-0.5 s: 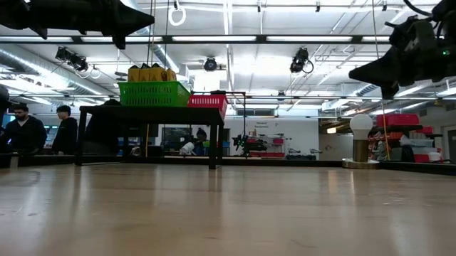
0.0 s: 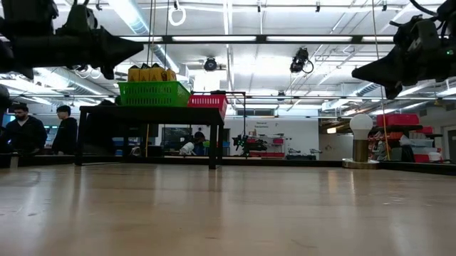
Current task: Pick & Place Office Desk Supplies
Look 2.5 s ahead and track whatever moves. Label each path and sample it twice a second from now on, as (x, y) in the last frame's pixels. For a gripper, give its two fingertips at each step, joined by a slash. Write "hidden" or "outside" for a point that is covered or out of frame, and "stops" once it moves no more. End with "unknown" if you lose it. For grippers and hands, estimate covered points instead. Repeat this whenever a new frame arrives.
robot's left gripper: (145, 47)/(145, 47) (134, 51)/(134, 51) (131, 61)/(131, 60) (132, 68)/(132, 68) stops
robot's right gripper: (352, 74)/(352, 75) (352, 79)/(352, 80) (351, 85)/(351, 85) stops

